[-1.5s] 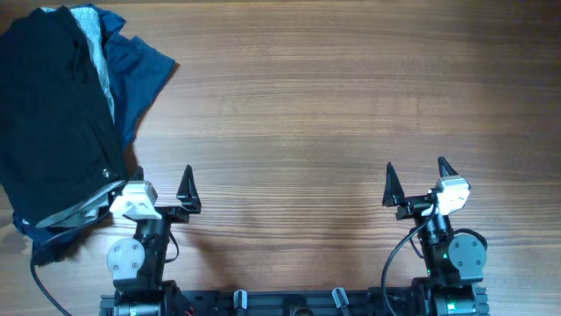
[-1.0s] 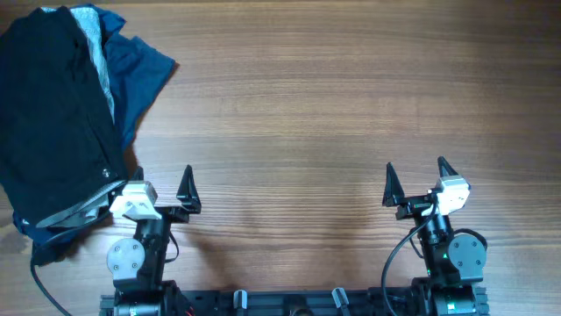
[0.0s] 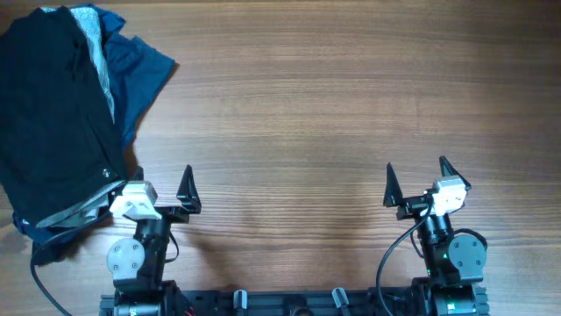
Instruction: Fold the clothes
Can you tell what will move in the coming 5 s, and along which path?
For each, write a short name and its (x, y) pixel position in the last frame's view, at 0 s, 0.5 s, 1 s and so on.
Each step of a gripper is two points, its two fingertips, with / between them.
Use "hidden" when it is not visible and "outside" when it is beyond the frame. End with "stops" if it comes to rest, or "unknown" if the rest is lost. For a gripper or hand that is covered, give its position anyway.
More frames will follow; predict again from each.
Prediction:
black shorts: (54, 118) (54, 118) (54, 118) (54, 118) (54, 118) (54, 118) (54, 115) (71, 107) (152, 86) (206, 82) (234, 90)
robot's left gripper: (143, 167)/(188, 166) (158, 172)/(197, 169) (146, 80)/(186, 72) (112, 49)/(157, 25) (88, 164)/(123, 127) (56, 239)/(64, 189) (59, 231)/(53, 191) (74, 124)/(74, 123) (237, 26)/(237, 25) outside outside
robot's right gripper: (391, 164)/(439, 157) (372, 172)/(415, 154) (352, 34)/(390, 9) (373, 3)/outside (353, 54)/(388, 42) (350, 56)/(384, 46) (349, 55)/(384, 46) (351, 51)/(383, 44) (397, 49)/(427, 49) (299, 118)/(322, 86) (298, 110)/(322, 77)

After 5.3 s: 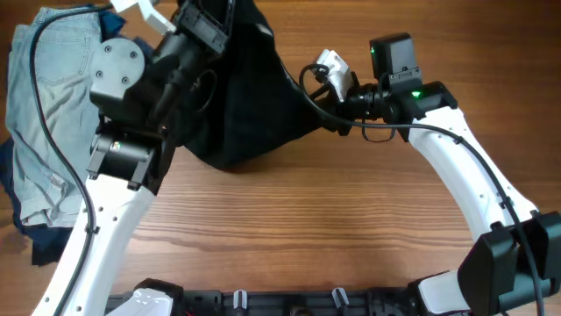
black shorts: (232, 90) (235, 83) (226, 142) (252, 122) (273, 142) (215, 154) (185, 144) (195, 139) (195, 139) (255, 115) (314, 161)
robot's left gripper: outside outside (170, 75)/(170, 75) (209, 31)/(209, 31) (188, 46)/(188, 46) (166, 79)/(167, 79) (167, 48)/(168, 48) (152, 43)/(153, 43) (152, 43)/(153, 43) (172, 30)/(173, 30) (240, 104)/(240, 104)
robot's right gripper: (301, 111)/(305, 104) (327, 83)/(327, 83) (404, 110)/(405, 110) (360, 49)/(360, 49) (438, 108)/(439, 108) (463, 115)/(463, 115) (329, 75)/(345, 74) (288, 111)/(312, 114) (269, 135)/(283, 137) (361, 101)/(361, 101) (491, 160)/(492, 160)

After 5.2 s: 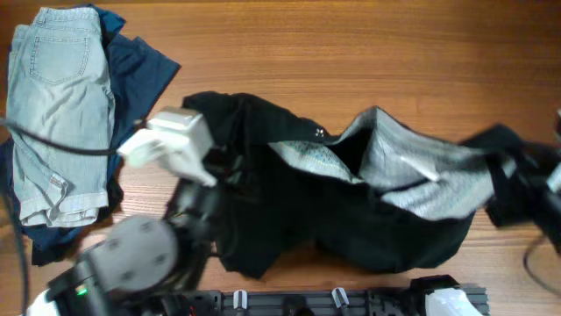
black shorts: (337, 186) (311, 145) (302, 133) (302, 130) (301, 128) (299, 128) (298, 128) (299, 131) (301, 133) (313, 130) (343, 122)
robot's left gripper: (243, 99)/(244, 99) (226, 54)/(227, 53) (205, 33)/(245, 14) (206, 74)/(249, 63) (178, 92)/(225, 76) (177, 107)/(220, 88) (177, 107)/(220, 88) (177, 104)/(221, 85) (172, 88)/(215, 69) (144, 84)/(185, 60) (144, 78)/(184, 54)
robot's right gripper: (485, 138)/(485, 138) (397, 43)/(398, 43) (356, 18)/(375, 18) (379, 69)/(413, 80) (414, 104)/(454, 116) (389, 175)/(406, 187) (395, 207)/(396, 207) (384, 196)/(397, 207) (360, 146)/(369, 150) (348, 177)/(348, 177) (422, 117)/(428, 122)

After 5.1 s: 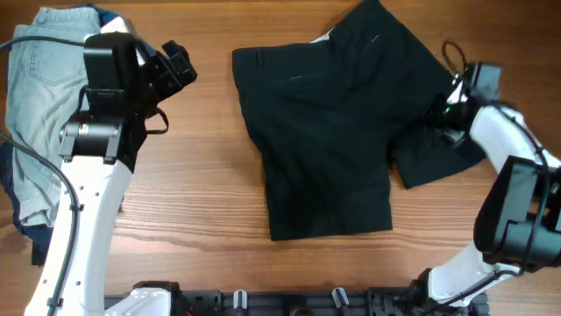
black shorts: (349, 120) (352, 120) (352, 120) (352, 120) (329, 121) (303, 125) (304, 124) (307, 124) stops
robot's left gripper: (145, 74)/(186, 51) (215, 76)/(249, 70) (222, 65)/(255, 61) (242, 71)/(247, 70) (187, 77)/(187, 77) (192, 104)/(192, 104) (151, 92)/(184, 68) (112, 68)/(154, 41) (111, 67)/(154, 41) (109, 68)/(152, 41) (31, 100)/(59, 58)
robot's right gripper: (421, 112)/(436, 122) (390, 78)/(423, 89) (371, 84)/(405, 93) (373, 86)/(404, 94) (373, 90)/(402, 100) (326, 163)/(351, 171) (331, 141)/(338, 142) (357, 154)/(357, 154) (405, 114)/(405, 115) (356, 96)/(377, 101) (264, 250)/(288, 230)

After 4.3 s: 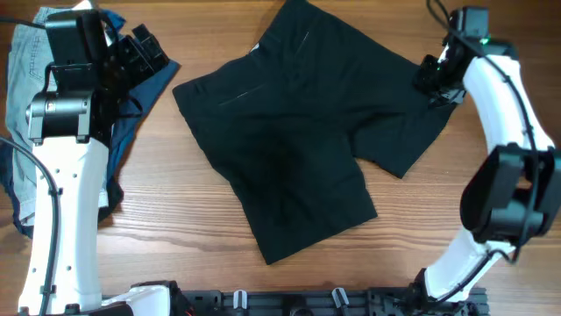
black shorts: (311, 123) (311, 123) (311, 123) (311, 123) (318, 105) (320, 102) (321, 102) (322, 102) (285, 107) (289, 97) (289, 95)
robot's left gripper: (112, 67)/(155, 41) (40, 94)/(71, 54) (36, 104)/(63, 63) (43, 108)/(70, 67) (80, 96)/(111, 63) (167, 106)/(194, 86) (187, 113)/(209, 98) (184, 110)/(193, 104) (149, 84)/(149, 84) (156, 44)/(156, 44) (187, 38)/(187, 38)
robot's right gripper: (416, 86)/(433, 93) (277, 201)/(298, 191) (268, 251)/(290, 234) (281, 247)/(284, 245) (311, 195)/(312, 195) (322, 182)/(322, 182) (324, 180)/(325, 180) (324, 179)/(324, 179) (334, 187)/(335, 187) (365, 100)/(365, 100) (362, 90)/(362, 90)

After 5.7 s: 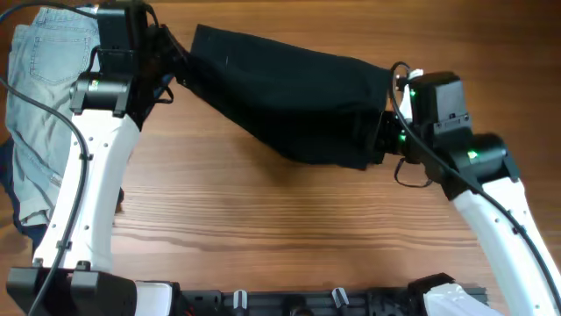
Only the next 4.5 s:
robot's left gripper: (165, 44)/(165, 44) (187, 24)/(188, 23) (187, 53)/(223, 35) (189, 75)/(223, 59) (190, 76)/(222, 61) (185, 81)/(221, 71) (168, 70)/(200, 58) (188, 85)/(193, 83) (196, 123)/(197, 123) (188, 121)/(208, 109)
robot's right gripper: (375, 126)/(375, 126) (380, 91)/(381, 91) (389, 72)/(415, 84) (377, 93)/(378, 93) (378, 76)/(379, 76) (370, 98)/(385, 105) (303, 111)/(320, 113) (318, 116)/(334, 118) (337, 108)/(351, 111) (347, 90)/(360, 95)

